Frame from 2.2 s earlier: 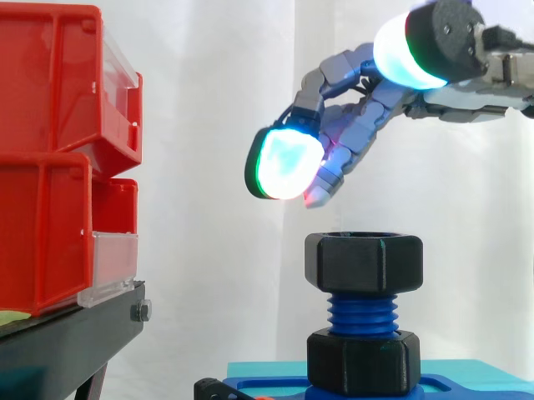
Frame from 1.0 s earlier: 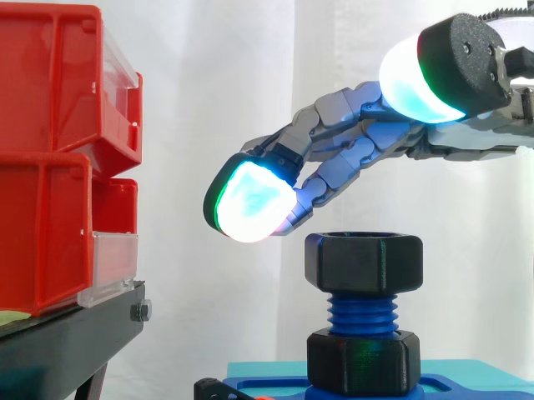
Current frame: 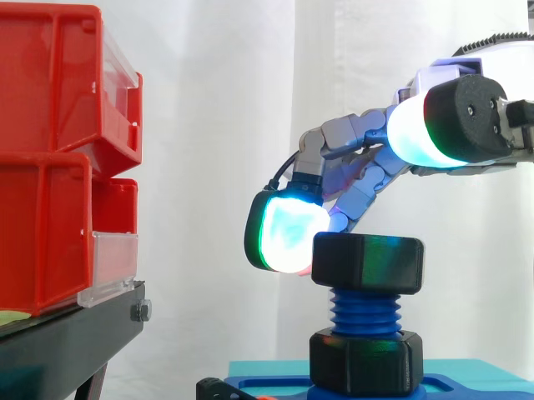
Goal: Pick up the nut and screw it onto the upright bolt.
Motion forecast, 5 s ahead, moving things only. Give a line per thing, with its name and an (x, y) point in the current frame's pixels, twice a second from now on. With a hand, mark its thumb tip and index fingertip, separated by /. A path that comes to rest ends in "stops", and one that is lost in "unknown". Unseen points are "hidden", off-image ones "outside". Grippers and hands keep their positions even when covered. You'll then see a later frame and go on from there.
five-fingered robot hand: (392, 132)/(287, 266) (394, 148)/(310, 273) (398, 155)/(340, 280) (394, 125)/(345, 251) (390, 72)/(308, 207) (406, 78)/(274, 215) (419, 90)/(249, 226) (417, 121)/(266, 245) (415, 153)/(282, 265) (415, 177)/(299, 280) (421, 168)/(316, 278)

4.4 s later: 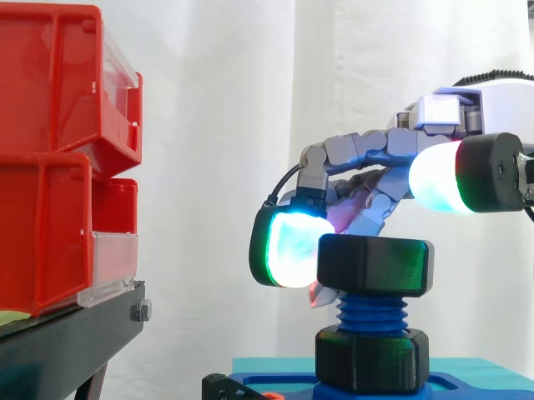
black hex nut: (375, 266) (374, 267) (368, 269) (360, 271) (360, 271) (360, 271) (360, 271) (363, 271) (367, 271) (375, 279) (370, 282)
five-fingered robot hand: (414, 178)/(295, 281) (420, 170)/(313, 279) (422, 166)/(342, 279) (410, 152)/(353, 265) (390, 116)/(308, 224) (397, 146)/(260, 249) (405, 151)/(254, 264) (413, 171)/(261, 280) (417, 184)/(270, 288) (417, 195)/(307, 295) (419, 197)/(350, 293)

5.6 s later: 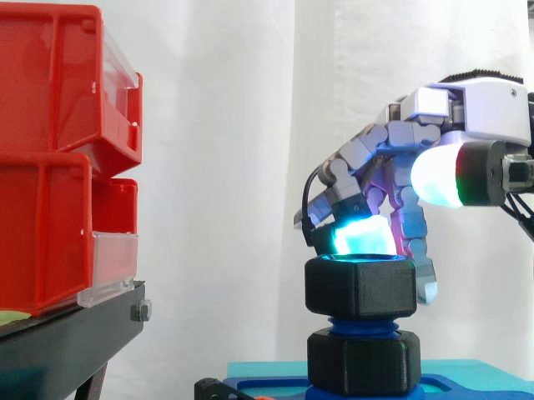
five-fingered robot hand: (416, 177)/(372, 276) (404, 144)/(335, 247) (399, 132)/(278, 227) (409, 167)/(275, 266) (409, 174)/(292, 272) (403, 162)/(321, 256) (397, 149)/(351, 241) (385, 107)/(296, 204) (384, 104)/(260, 210) (393, 130)/(257, 244) (395, 141)/(254, 258)

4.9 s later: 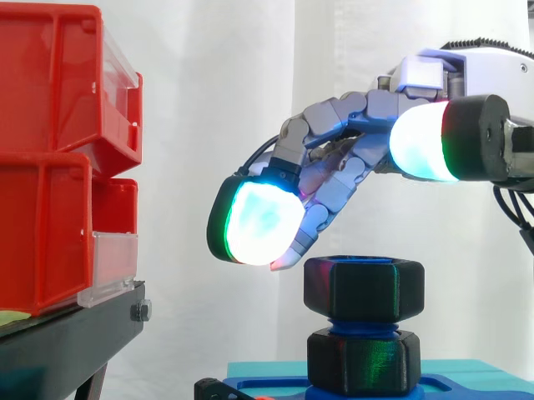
black hex nut: (364, 289) (364, 289) (365, 288) (375, 287) (368, 289) (362, 291) stops
five-fingered robot hand: (395, 141)/(255, 258) (398, 143)/(250, 258) (404, 161)/(264, 275) (418, 191)/(281, 288) (421, 202)/(326, 290) (417, 180)/(348, 267) (407, 120)/(316, 215) (403, 78)/(249, 180) (409, 95)/(241, 203) (417, 127)/(248, 239) (416, 145)/(256, 259)

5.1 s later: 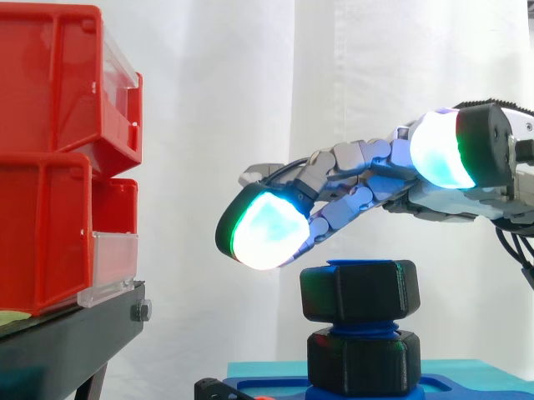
five-fingered robot hand: (416, 148)/(258, 262) (415, 161)/(271, 278) (416, 192)/(309, 298) (414, 206)/(347, 311) (403, 162)/(351, 274) (389, 120)/(307, 238) (389, 116)/(270, 237) (388, 150)/(256, 275) (389, 173)/(262, 297) (390, 184)/(274, 301) (386, 192)/(294, 299)

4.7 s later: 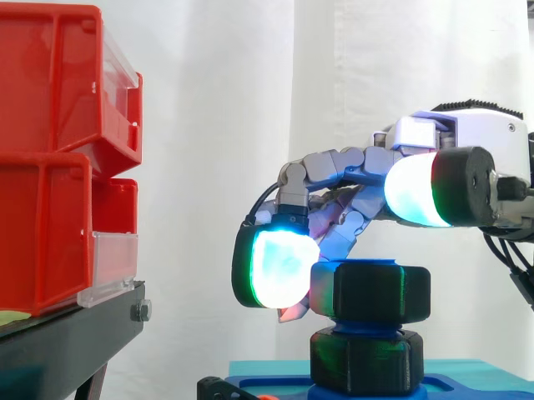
five-fingered robot hand: (390, 188)/(279, 302) (385, 193)/(307, 298) (386, 190)/(337, 296) (382, 171)/(326, 274) (368, 112)/(258, 221) (373, 130)/(249, 255) (382, 152)/(268, 280) (395, 181)/(287, 293) (399, 188)/(302, 295) (404, 190)/(324, 299) (406, 187)/(353, 304)

